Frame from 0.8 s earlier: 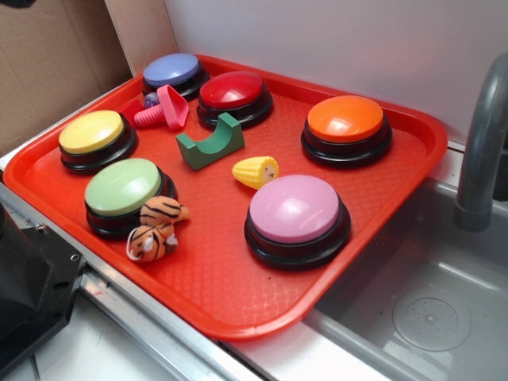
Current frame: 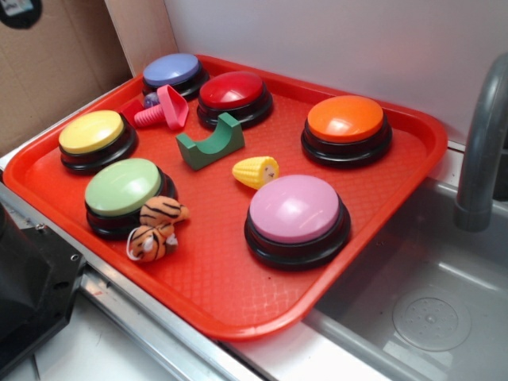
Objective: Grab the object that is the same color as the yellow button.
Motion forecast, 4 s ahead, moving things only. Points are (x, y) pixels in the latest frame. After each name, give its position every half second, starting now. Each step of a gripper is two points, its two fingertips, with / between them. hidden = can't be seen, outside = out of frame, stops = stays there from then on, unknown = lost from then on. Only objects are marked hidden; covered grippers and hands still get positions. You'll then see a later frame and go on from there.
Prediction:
yellow toy corn: (256, 172) (256, 172) (256, 172) (256, 172) (256, 172) (256, 172) (255, 171) (213, 134) (144, 72)
robot's right gripper: (22, 0)/(40, 21) (112, 18)/(105, 47) (214, 59)/(190, 100) (275, 114)/(242, 155) (284, 149)/(251, 189) (284, 162)/(251, 201) (288, 169)/(260, 203) (258, 149)/(242, 177) (172, 80)/(177, 99)

